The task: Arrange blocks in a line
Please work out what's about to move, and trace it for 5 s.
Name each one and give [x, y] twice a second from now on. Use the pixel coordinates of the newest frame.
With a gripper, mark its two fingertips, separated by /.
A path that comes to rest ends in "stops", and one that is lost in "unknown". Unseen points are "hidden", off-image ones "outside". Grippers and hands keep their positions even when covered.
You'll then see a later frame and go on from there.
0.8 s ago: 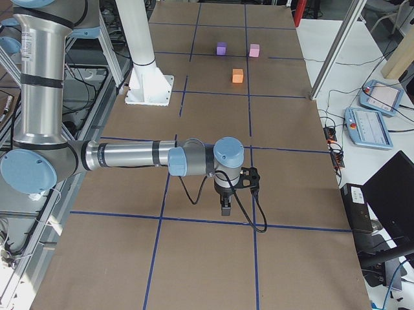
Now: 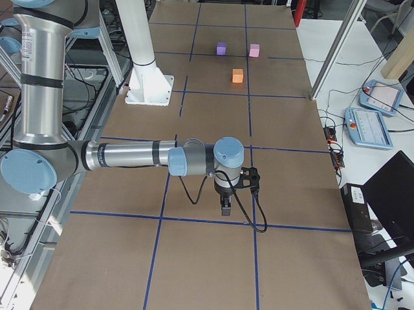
orange block: [237, 76] [237, 76] [237, 76] [237, 76] [237, 76] [238, 76] [239, 72] [242, 56] [240, 52] [238, 48] [238, 48]
right gripper: outside outside [242, 50]/[243, 46] [241, 62]/[240, 57] [239, 76]/[237, 70] [239, 79]/[237, 73] [240, 76]/[239, 71] [242, 60]/[242, 54] [240, 56]/[240, 50] [238, 52]/[239, 46] [241, 47]/[242, 41]

